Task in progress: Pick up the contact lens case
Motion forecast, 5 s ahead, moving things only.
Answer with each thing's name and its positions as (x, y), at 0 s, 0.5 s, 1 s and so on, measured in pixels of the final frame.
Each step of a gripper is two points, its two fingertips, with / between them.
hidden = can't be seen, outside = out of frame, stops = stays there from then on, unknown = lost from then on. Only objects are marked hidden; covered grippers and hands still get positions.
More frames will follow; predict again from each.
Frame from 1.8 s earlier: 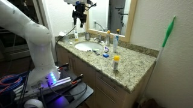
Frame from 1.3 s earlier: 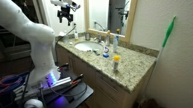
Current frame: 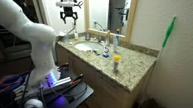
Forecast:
gripper: (75, 24)/(66, 24) (68, 25)/(60, 26) (69, 29)/(61, 29) (70, 33)/(63, 33) (70, 36)/(64, 36) (71, 37)/(64, 37) (71, 38)/(65, 38) (71, 38)/(65, 38) (71, 39)/(65, 38) (71, 39)/(65, 38) (73, 41)/(67, 41)

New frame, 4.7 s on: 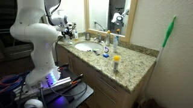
gripper: (71, 39)/(65, 38) (73, 42)/(67, 41) (73, 42)/(68, 41) (73, 42)/(68, 41) (73, 42)/(68, 41) (73, 42)/(68, 41) (74, 42)/(68, 42) (73, 43)/(69, 42) (72, 42)/(71, 42) (72, 43)/(71, 43) (74, 41)/(69, 41)

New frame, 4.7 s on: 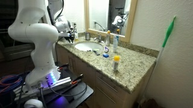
gripper: (72, 42)/(70, 42) (74, 41)/(69, 41) (76, 41)/(71, 41) (76, 42)/(71, 41) (75, 42)/(72, 42) (73, 42)/(73, 42) (73, 42)/(72, 42) (76, 41)/(72, 40) stops

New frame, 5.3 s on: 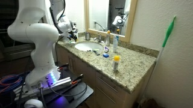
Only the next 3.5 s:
gripper: (76, 41)/(70, 40) (76, 41)/(71, 40) (77, 42)/(72, 41) (75, 42)/(72, 42) (74, 42)/(72, 42) (72, 41)/(71, 41) (71, 44)/(69, 44) (72, 44)/(68, 43)

